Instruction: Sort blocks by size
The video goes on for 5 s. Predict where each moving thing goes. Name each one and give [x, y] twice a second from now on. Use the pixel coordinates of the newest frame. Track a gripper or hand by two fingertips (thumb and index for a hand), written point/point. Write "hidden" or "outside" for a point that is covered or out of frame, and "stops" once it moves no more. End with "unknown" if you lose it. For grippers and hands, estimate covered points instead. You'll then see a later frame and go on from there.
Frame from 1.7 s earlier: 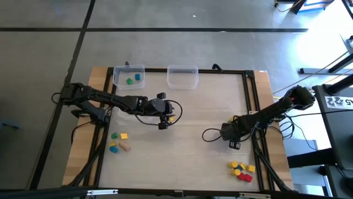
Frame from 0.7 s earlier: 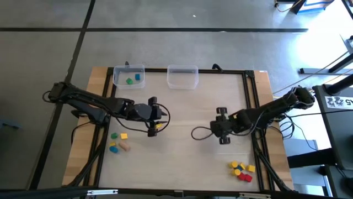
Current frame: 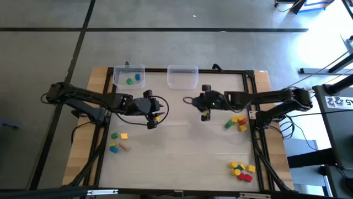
blue block: hidden [184, 95] [179, 92] [165, 87] [147, 77] [140, 75] [140, 75] [140, 76] hidden hidden hidden
robot's left gripper: [163, 106]/[164, 112] [164, 98]/[166, 104] [164, 91]/[166, 96] [148, 85]/[151, 90] [138, 74]/[142, 79] [138, 74]/[142, 79] [138, 74]/[142, 79] [138, 74]/[142, 79] [138, 74]/[141, 79] [139, 76]/[143, 81] [151, 85]/[153, 90]
robot's right gripper: [193, 105]/[193, 99] [182, 97]/[182, 93] [178, 94]/[177, 89] [162, 88]/[162, 83] [144, 77]/[144, 72] [137, 75]/[138, 71] [139, 76]/[140, 71] [138, 77]/[140, 70] [147, 76]/[146, 68] [180, 83]/[177, 74] [201, 95]/[197, 87]

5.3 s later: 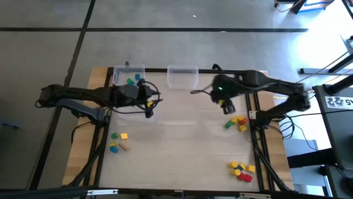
yellow cube: [234, 120] [234, 120] [234, 120] hidden hidden hidden hidden [202, 99] [185, 88] [163, 77] [145, 70]
robot's left gripper: [161, 93]/[163, 99] [167, 97]/[169, 102] [167, 95]/[169, 100] [167, 95]/[169, 100] [167, 95]/[169, 100] [167, 95]/[169, 100] [167, 95]/[169, 100] [165, 96]/[167, 101] [152, 95]/[154, 100] [141, 97]/[143, 101] [137, 93]/[139, 98]
robot's right gripper: [218, 103]/[215, 94] [233, 111]/[232, 102] [236, 120]/[234, 113] [237, 124]/[235, 116] [234, 124]/[233, 116] [235, 122]/[234, 118] [234, 115]/[233, 111] [208, 104]/[207, 99] [182, 90]/[182, 85] [162, 79]/[162, 73] [143, 72]/[144, 67]

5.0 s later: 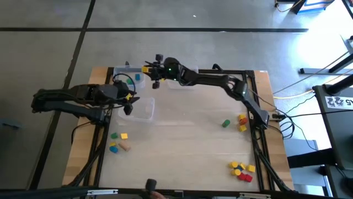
yellow cube: [145, 70] [139, 71] [139, 72] [139, 72] [139, 82] stops
human hand: [152, 192]/[146, 193] [145, 187]/[141, 190] [147, 186]/[141, 189] [148, 185]/[142, 188] [147, 186]/[142, 189] [153, 196]/[147, 197] outside outside outside outside outside
robot's left gripper: [137, 93]/[139, 98] [137, 93]/[139, 97] [138, 94]/[140, 98] [138, 93]/[140, 98] [138, 93]/[140, 98] [138, 93]/[140, 98] [141, 93]/[143, 98] [151, 94]/[154, 99] [158, 97]/[160, 102] stops
robot's right gripper: [143, 72]/[144, 67] [137, 73]/[138, 69] [138, 73]/[139, 69] [138, 74]/[139, 68] [138, 76]/[140, 68] [143, 77]/[142, 68] [169, 79]/[166, 70] [197, 89]/[194, 79] [224, 100]/[223, 90] [236, 121]/[236, 112] [245, 138]/[249, 131]

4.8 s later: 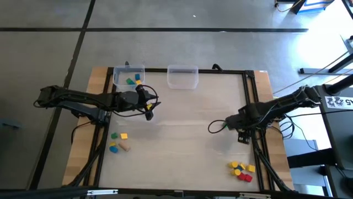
robot's right gripper: [244, 136]/[246, 128] [241, 132]/[246, 126] [241, 131]/[247, 125] [237, 133]/[242, 126] [239, 135]/[244, 128] [230, 140]/[234, 133] [240, 137]/[245, 130] [240, 139]/[245, 132] [225, 144]/[227, 136] [217, 146]/[216, 138] [217, 140]/[212, 132]

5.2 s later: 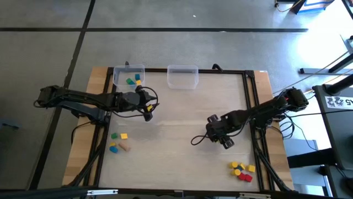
yellow cube: hidden hidden hidden hidden hidden hidden [153, 75] [149, 75] [144, 76] [140, 77] [136, 80]
robot's left gripper: [157, 99]/[159, 104] [157, 99]/[159, 104] [157, 98]/[159, 104] [157, 98]/[159, 104] [150, 93]/[152, 98] [139, 85]/[141, 90] [135, 82]/[137, 87] stops
robot's right gripper: [217, 140]/[212, 132] [219, 142]/[213, 135] [219, 140]/[215, 135] [215, 137]/[212, 133] [199, 116]/[197, 112] [175, 90]/[176, 85] [156, 79]/[157, 74] [140, 70]/[142, 65] [138, 71]/[139, 67] [137, 72]/[140, 66] [137, 74]/[139, 65]

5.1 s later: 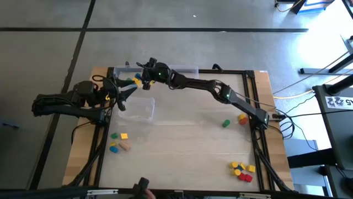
yellow cube: [242, 117] [242, 117] hidden hidden hidden hidden hidden hidden [242, 117] [238, 115] [232, 112]
robot's left gripper: [135, 82]/[137, 88] [140, 87]/[142, 93] [152, 94]/[154, 99] [161, 100]/[162, 105] [167, 104]/[169, 109] stops
robot's right gripper: [136, 76]/[138, 66] [146, 84]/[144, 73] [172, 98]/[168, 87] [196, 114]/[193, 103] [223, 129]/[222, 118] [237, 129]/[237, 119] [241, 119]/[242, 110] [242, 114]/[245, 107] [242, 115]/[242, 114] [243, 116]/[243, 116] [221, 108]/[221, 107]

